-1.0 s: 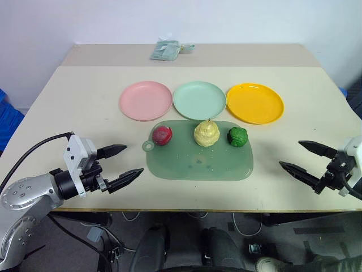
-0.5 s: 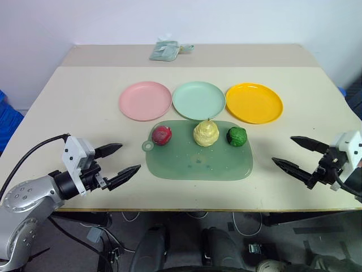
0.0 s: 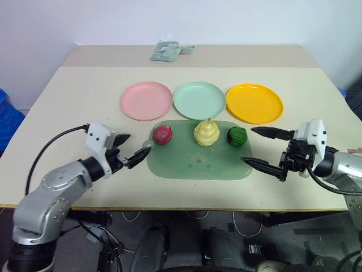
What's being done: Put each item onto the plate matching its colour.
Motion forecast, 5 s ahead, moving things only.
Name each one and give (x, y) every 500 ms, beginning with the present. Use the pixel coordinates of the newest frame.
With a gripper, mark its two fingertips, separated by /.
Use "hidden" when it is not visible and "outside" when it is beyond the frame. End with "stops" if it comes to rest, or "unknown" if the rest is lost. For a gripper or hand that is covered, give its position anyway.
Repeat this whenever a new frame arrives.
dark red fruit: (162, 135) (162, 135) (161, 131) (156, 112) (138, 92) (142, 100) (131, 103) (128, 104) (127, 105) stops
yellow pear: (206, 133) (206, 133) (206, 133) (207, 132) (207, 132) (205, 132) (205, 131) (204, 131) (203, 129) (198, 122) (197, 121)
left gripper: (131, 135)/(152, 147) (143, 126)/(163, 135) (153, 126)/(171, 134) (148, 110)/(163, 114) (132, 91)/(148, 95) (139, 103)/(159, 116) (135, 132)/(145, 160) (134, 147)/(140, 180) (134, 150)/(140, 184) (134, 150)/(143, 183) (136, 149)/(144, 182)
right gripper: (251, 129)/(239, 157) (235, 130)/(228, 162) (235, 128)/(227, 159) (236, 120)/(225, 150) (235, 113)/(222, 140) (236, 115)/(223, 137) (234, 119)/(222, 138) (226, 119)/(216, 140) (204, 115)/(197, 139) (200, 111)/(191, 133) (199, 105)/(187, 125)

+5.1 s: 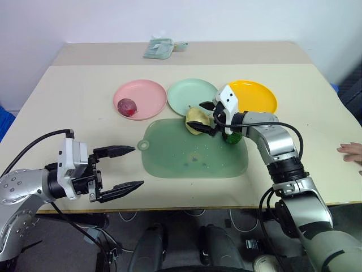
yellow pear: (197, 121) (198, 110) (199, 97) (231, 64) (238, 93) stops
small green cabbage: (232, 134) (232, 134) (232, 133) (232, 133) (229, 132) (230, 132) (231, 133) (231, 133) (213, 91) (205, 91) (202, 105)
left gripper: (136, 148)/(144, 181) (135, 152)/(144, 184) (135, 154)/(144, 186) (134, 153)/(145, 184) (136, 151)/(147, 183) (138, 149)/(149, 182) (141, 150)/(150, 181) (140, 153)/(150, 185) (125, 132)/(146, 148) (126, 130)/(150, 140) (132, 132)/(155, 147)
right gripper: (199, 104)/(187, 123) (202, 99)/(189, 116) (205, 89)/(191, 105) (238, 56)/(220, 70) (246, 81)/(231, 91) (253, 82)/(236, 95) (240, 118)/(227, 132) (232, 124)/(219, 135) (215, 81)/(201, 91) (209, 73)/(192, 82) (219, 72)/(199, 86)

